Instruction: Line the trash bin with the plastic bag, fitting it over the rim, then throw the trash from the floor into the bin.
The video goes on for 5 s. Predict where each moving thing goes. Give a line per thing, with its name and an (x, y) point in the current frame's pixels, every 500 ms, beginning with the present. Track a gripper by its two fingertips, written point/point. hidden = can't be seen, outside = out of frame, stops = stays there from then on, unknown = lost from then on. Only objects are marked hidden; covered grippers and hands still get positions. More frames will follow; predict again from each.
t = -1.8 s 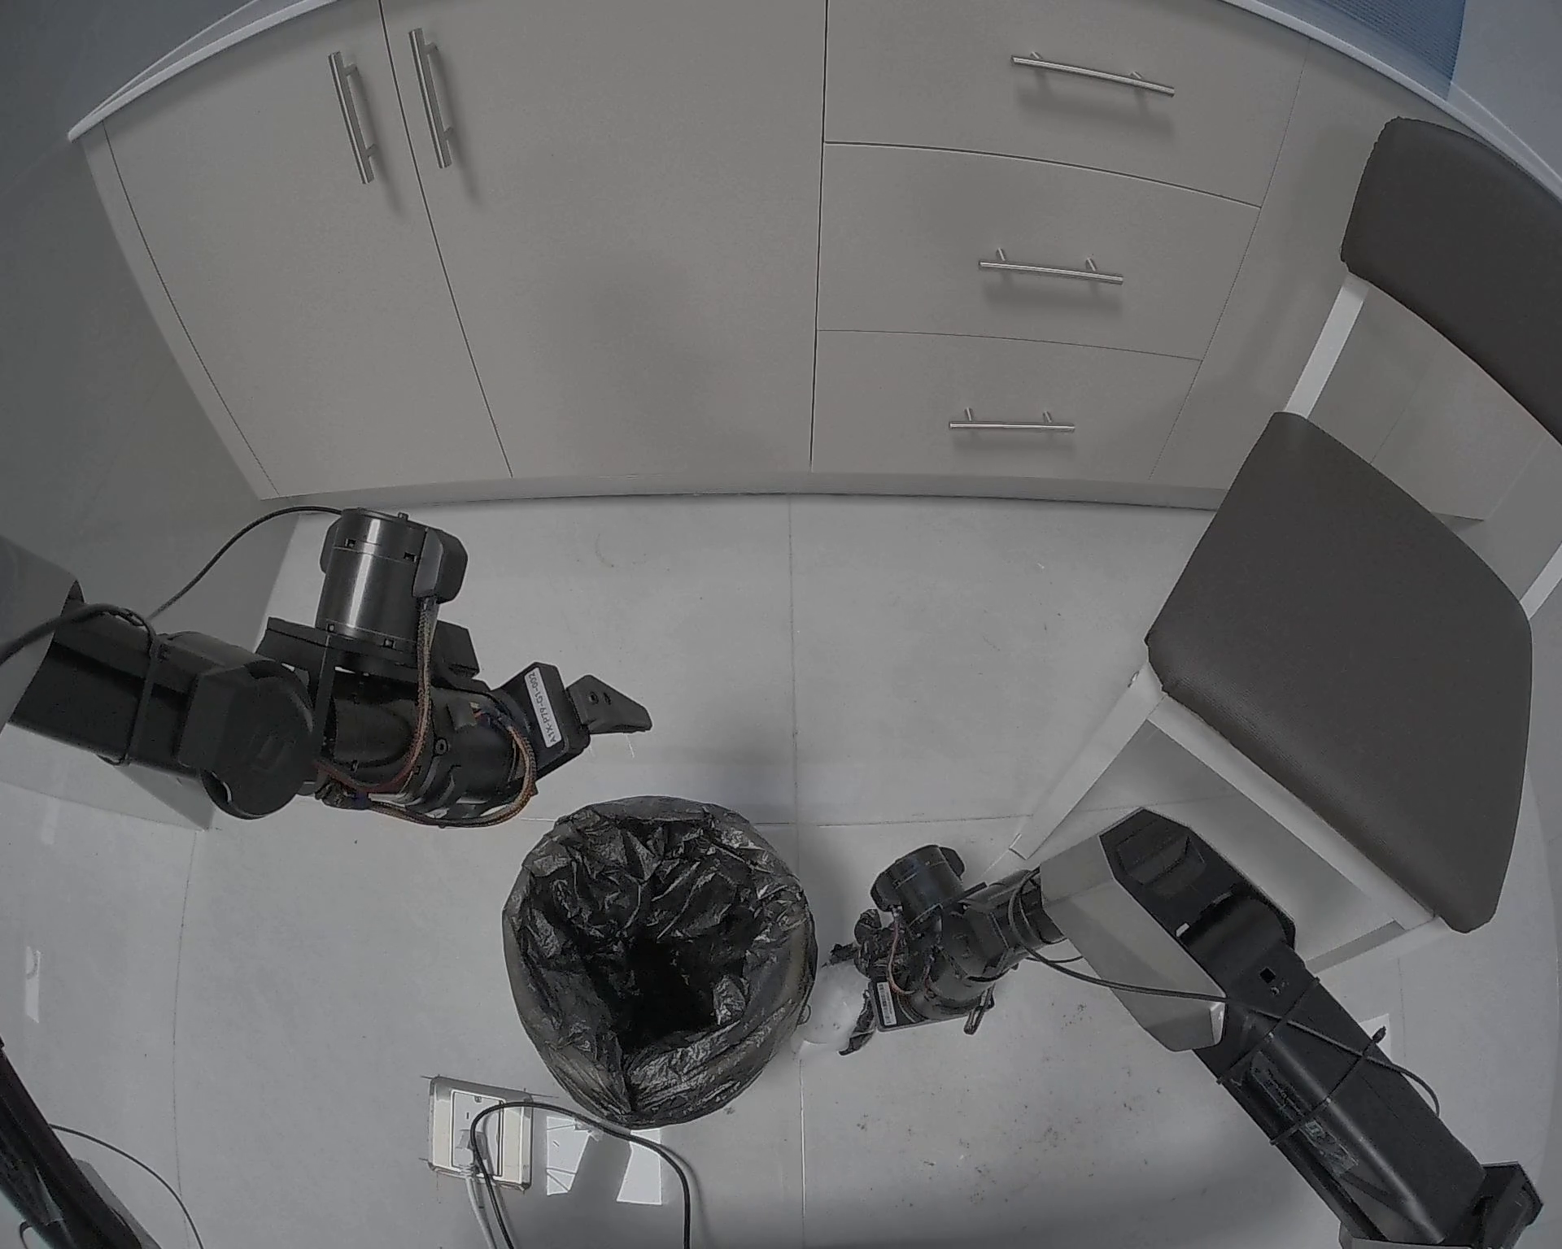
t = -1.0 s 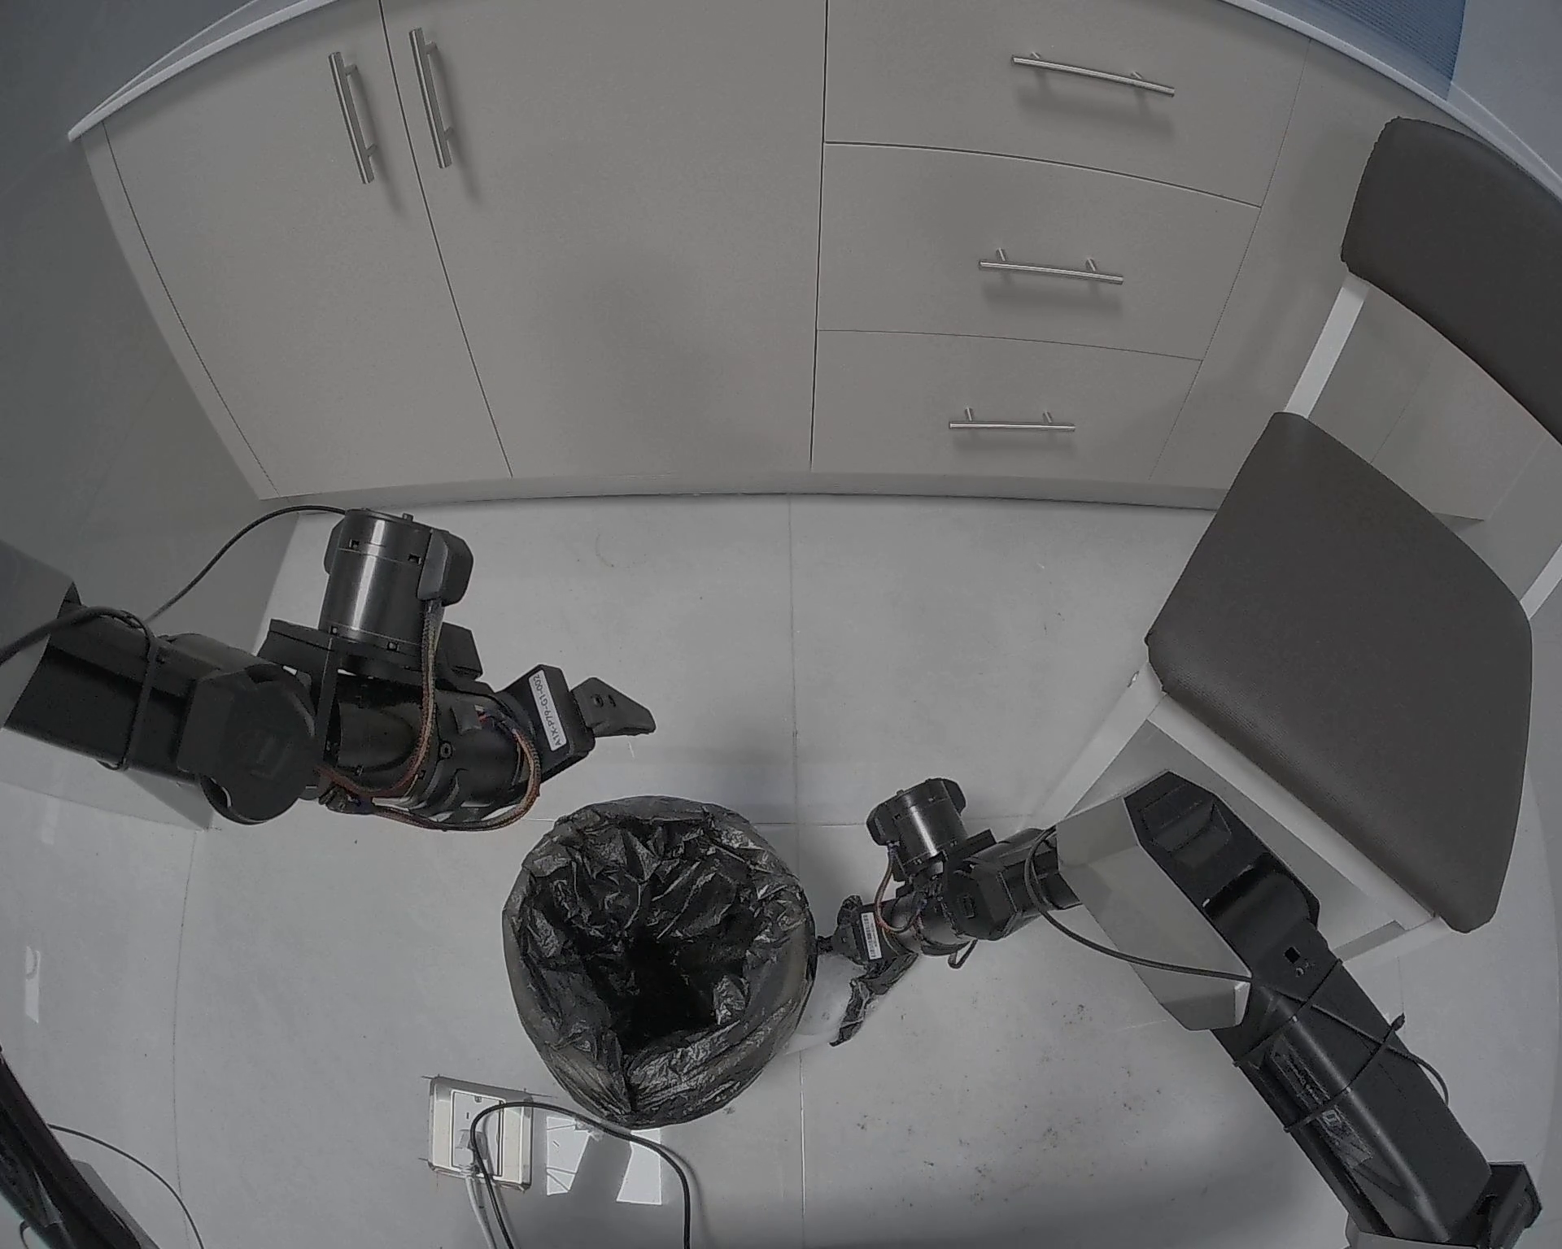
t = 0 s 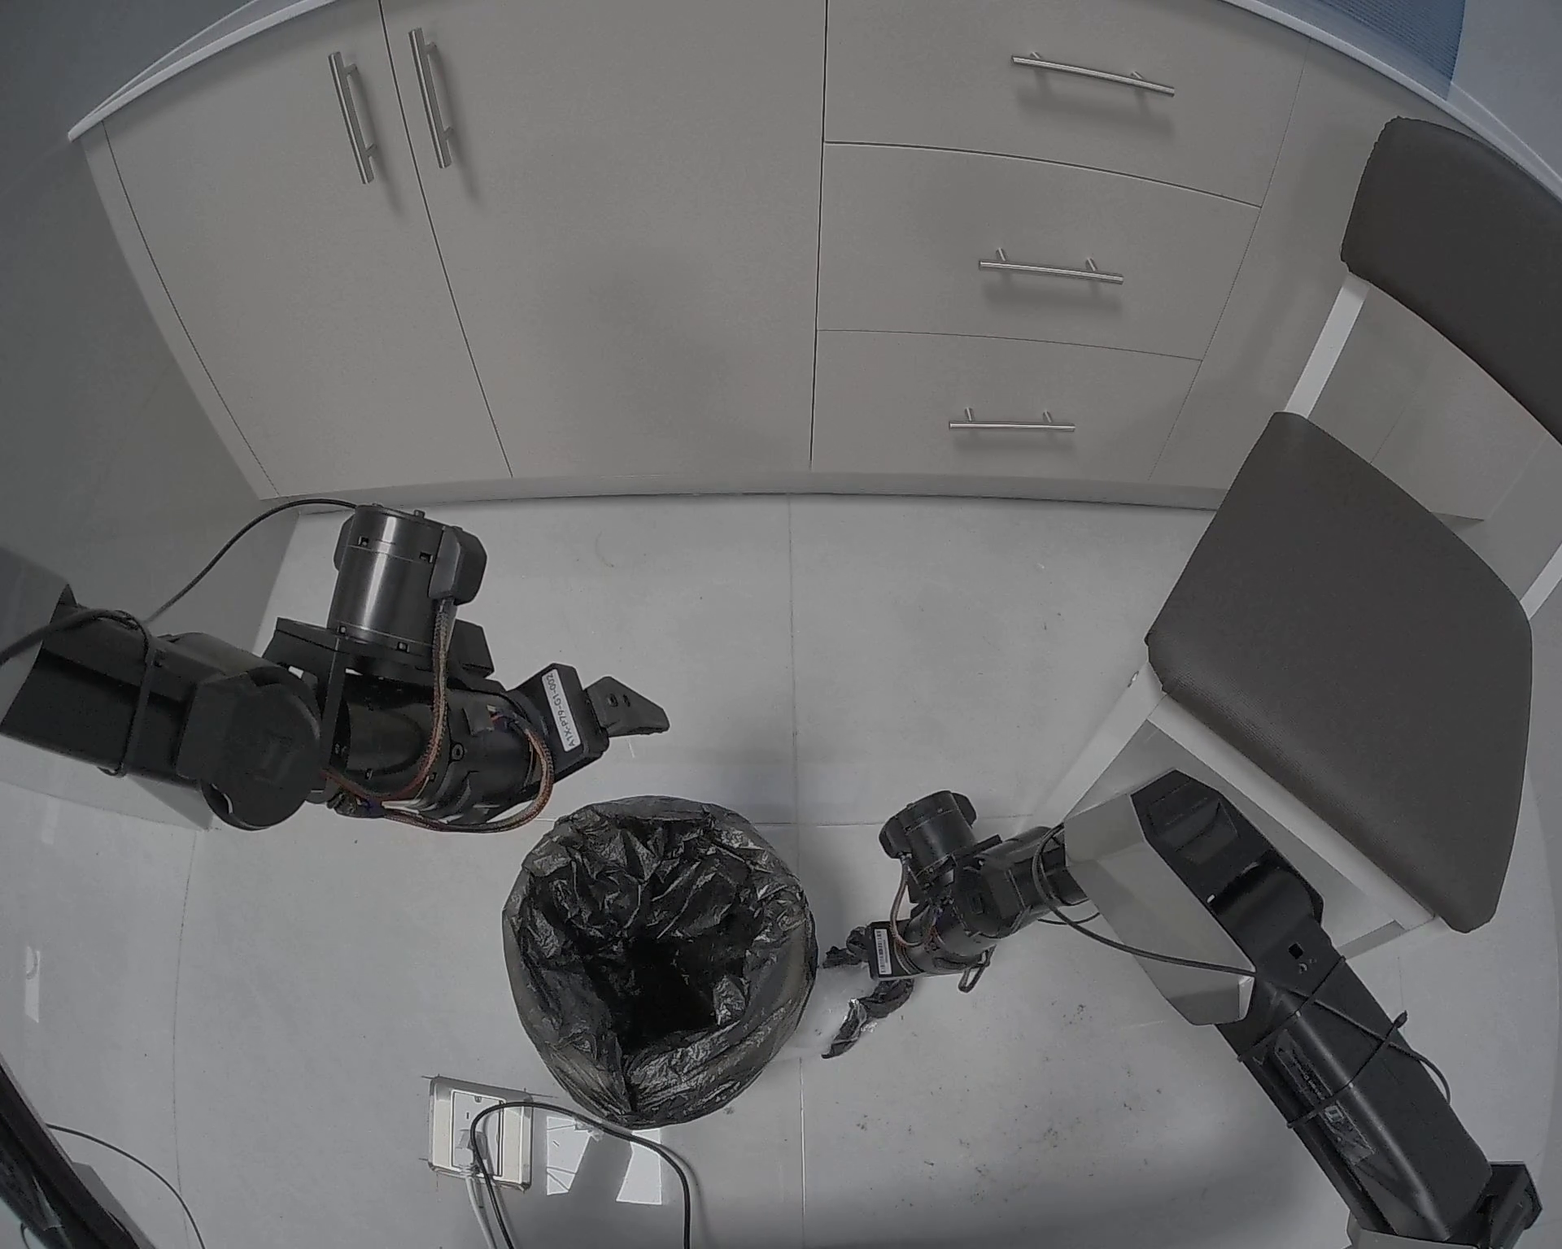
crumpled black and white plastic trash: (847, 1003) (903, 981) (901, 903) (901, 837) (884, 814) (798, 845) (722, 898) (649, 924) (636, 954) (670, 971) (679, 973)
robot's left gripper: (547, 786)/(660, 721) (529, 732)/(644, 653) (509, 717)/(623, 632) (486, 697)/(589, 592) (469, 716)/(570, 612) (461, 715)/(561, 610) (444, 738)/(543, 634) (440, 736)/(533, 632) (444, 744)/(539, 643) (450, 749)/(545, 649) (445, 746)/(547, 657)
robot's right gripper: (892, 964)/(897, 964) (950, 935)/(955, 936) (958, 846)/(963, 850) (963, 766)/(967, 771) (963, 733)/(967, 739) (875, 760)/(880, 766) (784, 824)/(790, 830) (700, 837)/(706, 843) (673, 892)/(680, 897) (611, 862)/(733, 956) (615, 865)/(737, 959)

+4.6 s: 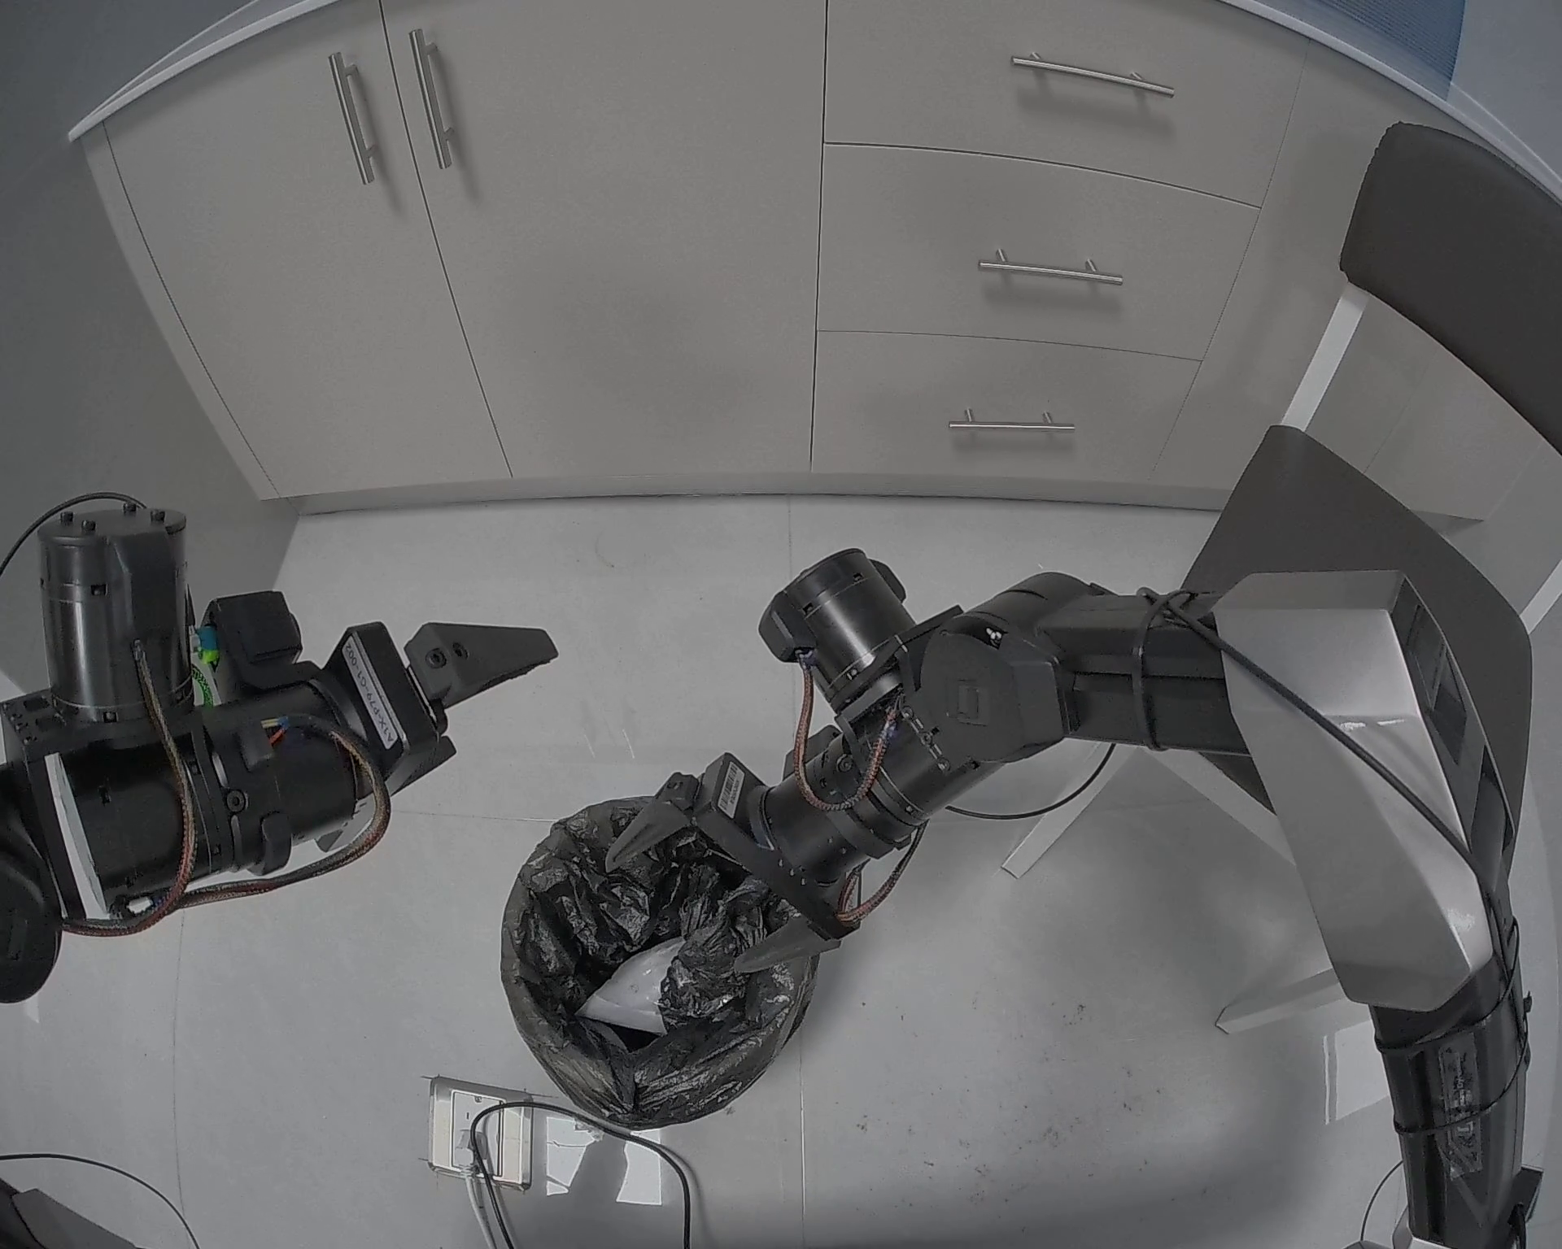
robot's left gripper: (450, 745)/(546, 646) (443, 746)/(546, 659) (451, 758)/(557, 676) (547, 880)/(678, 847) (616, 916)/(648, 911) (671, 979)/(677, 979) (703, 921)/(708, 921) (694, 864)/(698, 863) (709, 899)/(714, 898) (722, 918)/(726, 917) (739, 892)/(743, 892)
robot's right gripper: (611, 863)/(733, 957) (619, 862)/(740, 957) (680, 835)/(793, 932) (736, 795)/(839, 895) (757, 770)/(857, 872) (766, 746)/(864, 850) (775, 741)/(871, 844) (776, 750)/(869, 850) stops

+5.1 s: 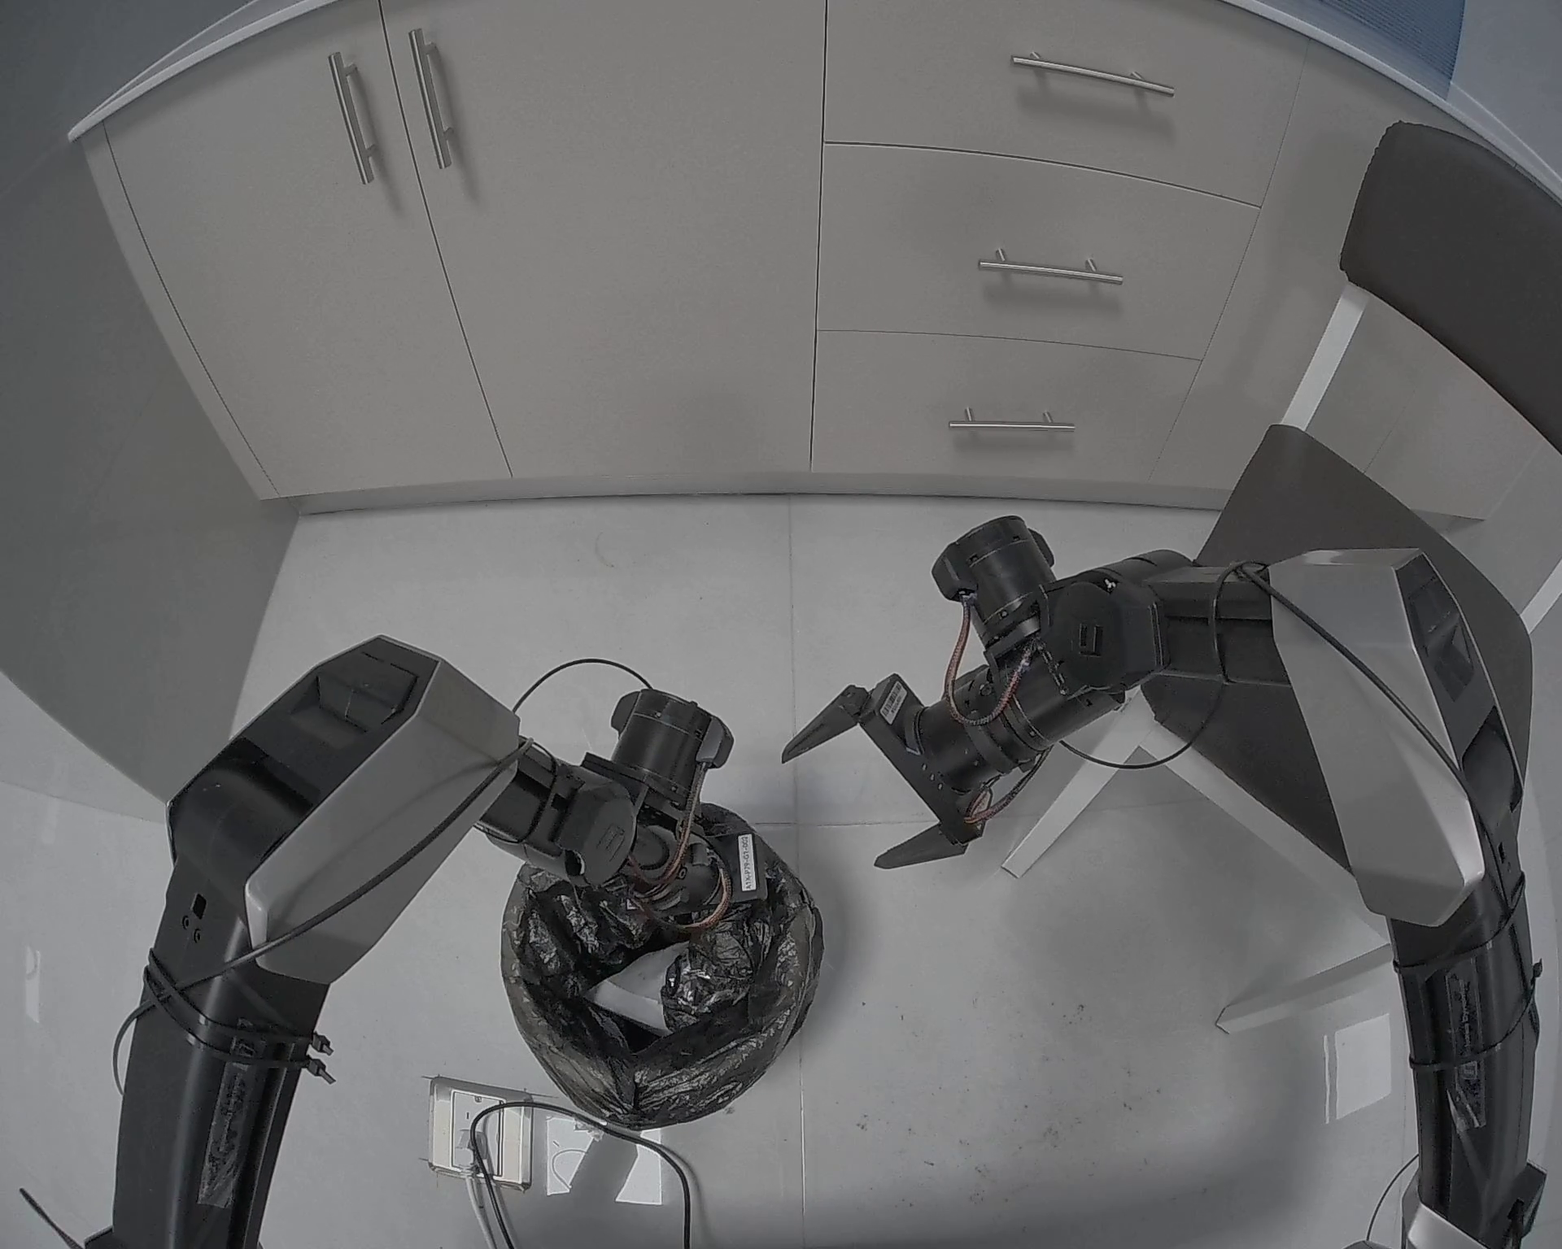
crumpled black and white plastic trash: (683, 976) (685, 982) (686, 989) (683, 993) (685, 997) (678, 1005) (671, 1030) (664, 1059) (659, 1066) (654, 1056) (652, 1039)
trash bin with black liner: (661, 961) (662, 962) (664, 963) (664, 964) (664, 964) (664, 966) (656, 992) (647, 1025) (642, 1032) (634, 1017) (632, 998)
robot's left gripper: (740, 894)/(744, 893) (713, 926)/(717, 926) (704, 945)/(708, 946) (699, 964)/(704, 964) (702, 972)/(707, 972) (685, 1011)/(690, 1012) (673, 1062)/(678, 1062) (645, 1126)/(649, 1126) (636, 1131)/(640, 1131) (623, 1128)/(627, 1128) (607, 1104)/(611, 1104)

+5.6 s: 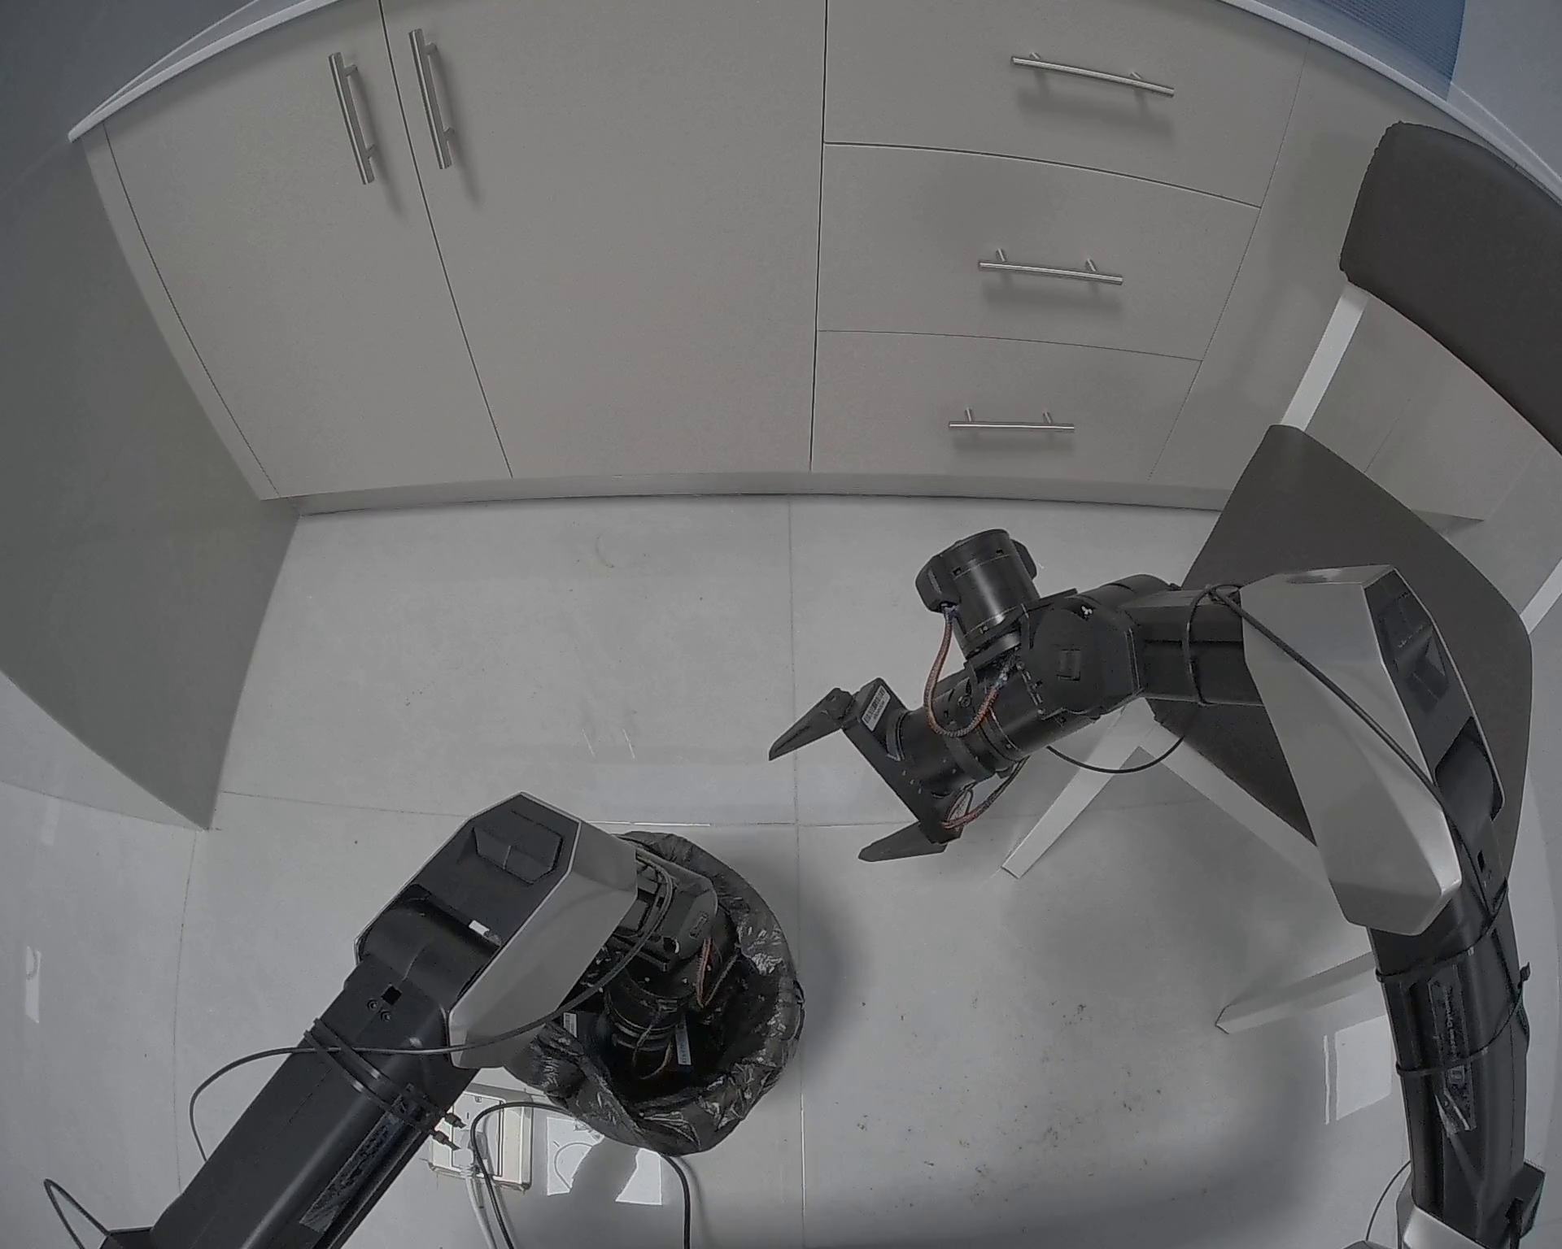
trash bin with black liner: (647, 990) (661, 961) (661, 968) stops
robot's left gripper: (606, 1082)/(611, 1082) (615, 1032)/(619, 1033) (613, 989)/(617, 989) (604, 981)/(609, 981) (582, 1011)/(587, 1012) (581, 1023)/(586, 1023) (575, 1052)/(580, 1052) (585, 1098)/(590, 1098) (586, 1112)/(592, 1112) (617, 1059)/(622, 1058) (622, 1086)/(627, 1085)
robot's right gripper: (775, 753)/(860, 847) (776, 750)/(861, 844) (778, 747)/(862, 842) (780, 743)/(863, 838) (787, 738)/(869, 832) (788, 738)/(870, 832) (794, 739)/(875, 833) (816, 720)/(892, 815) (838, 700)/(911, 798) (843, 687)/(915, 787) (846, 684)/(917, 784)

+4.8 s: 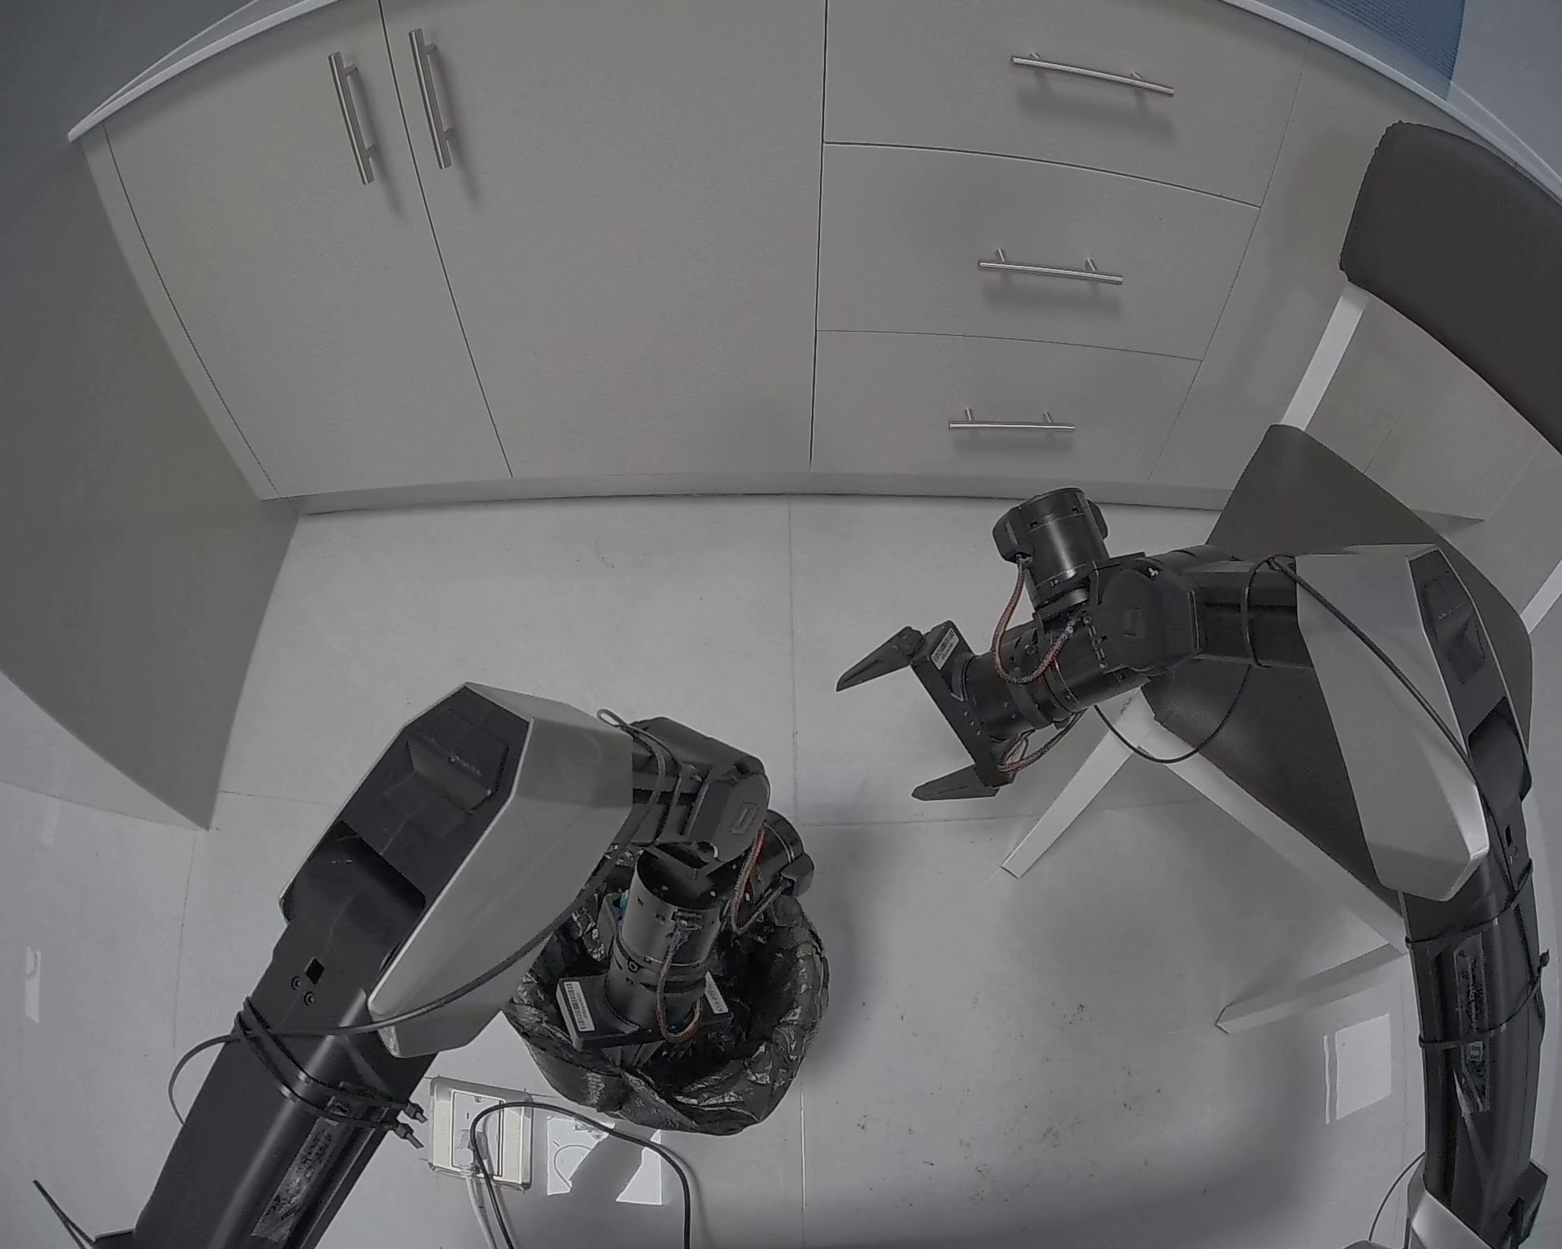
robot's left gripper: (625, 1069)/(631, 1068) (591, 1111)/(597, 1111) (590, 1114)/(595, 1114) (607, 1082)/(612, 1082) (628, 1085)/(632, 1085) (626, 1107)/(631, 1106) (613, 1080)/(619, 1080) (466, 954)/(473, 953) (204, 772)/(210, 770) outside outside
robot's right gripper: (842, 685)/(914, 785) (846, 687)/(917, 786) (841, 693)/(911, 791) (848, 690)/(917, 789) (842, 691)/(911, 789) (843, 690)/(912, 789) (860, 687)/(932, 790) (1045, 658)/(1135, 778) (1370, 545)/(1440, 686) (1559, 499)/outside outside

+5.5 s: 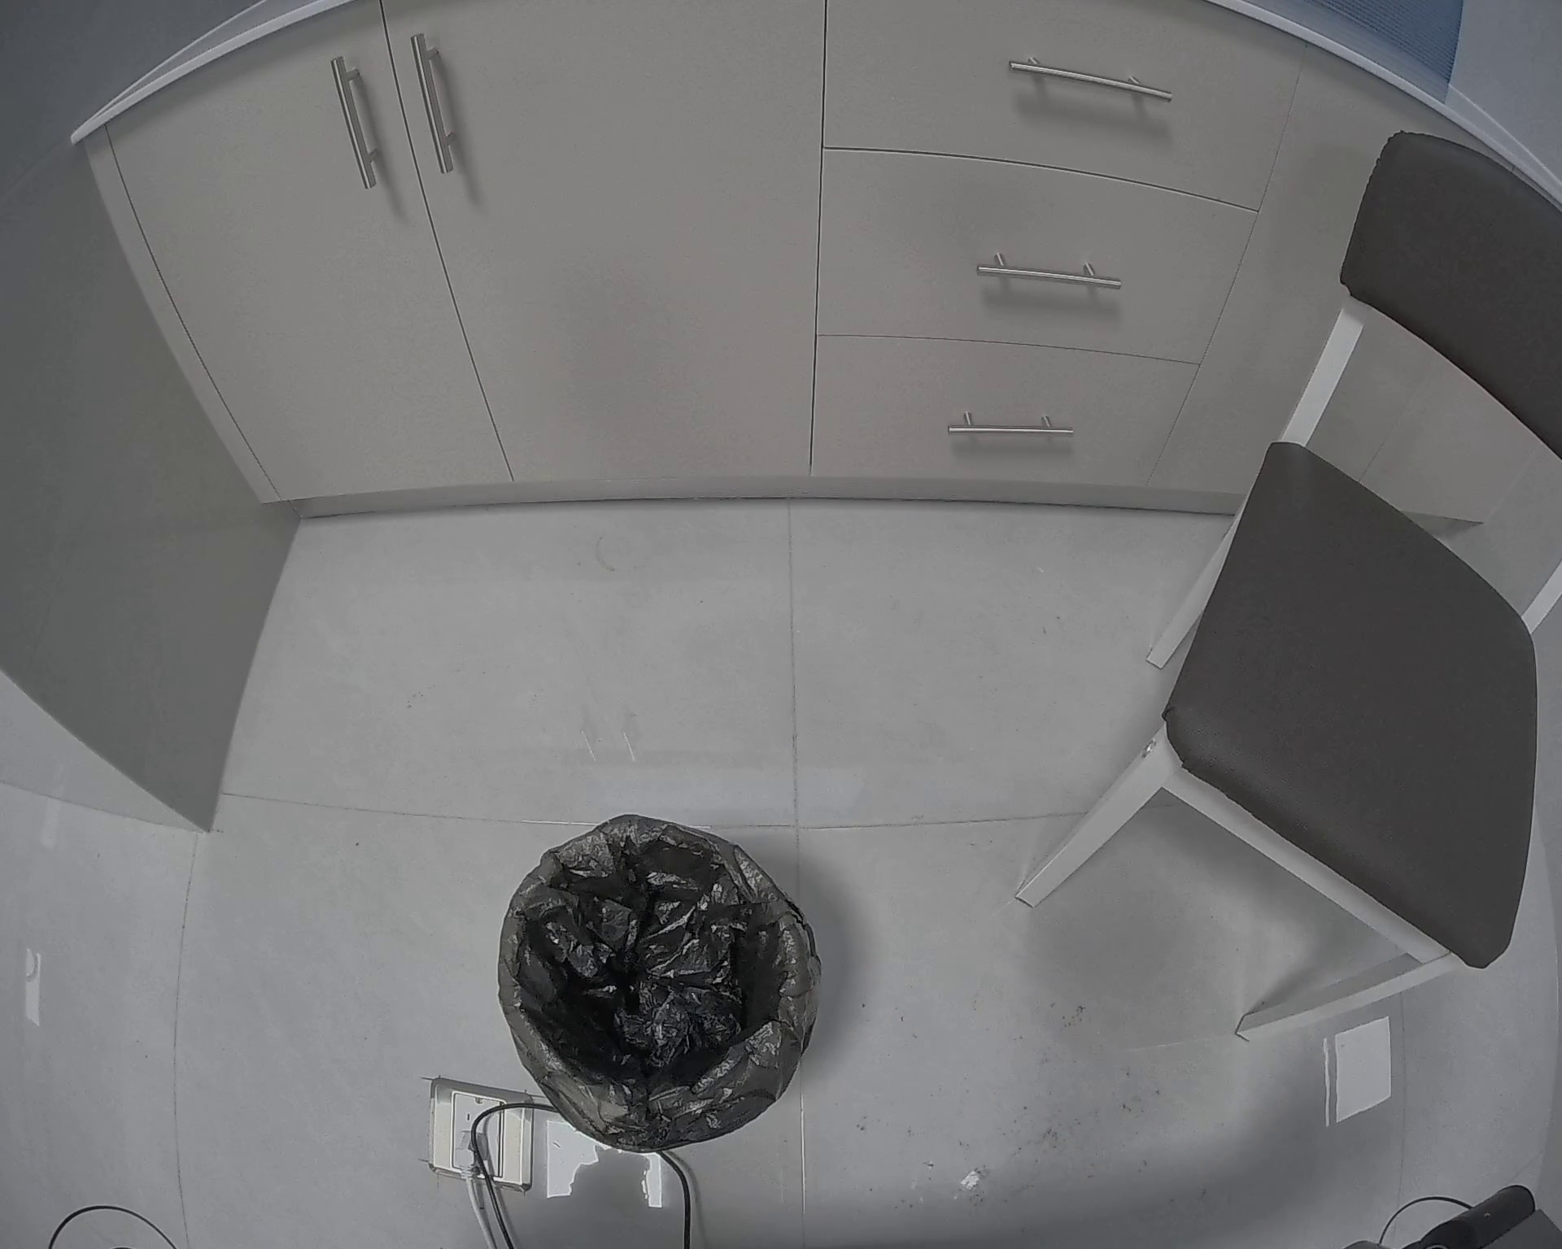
robot's left gripper: outside outside (35, 1104)/(38, 1105) (102, 1064)/(107, 1066) (135, 1082)/(139, 1084) (152, 1097)/(157, 1100) (152, 1098)/(157, 1102) (147, 1095)/(152, 1099) (144, 1093)/(150, 1097) (135, 1084)/(140, 1087) (115, 1072)/(119, 1074)
robot's right gripper: outside (1548, 1202)/outside (1524, 1071)/outside (1473, 1046)/(1558, 999) (1466, 1060)/(1547, 1007) (1474, 1050)/(1554, 999) (1461, 1058)/(1545, 1000) stops

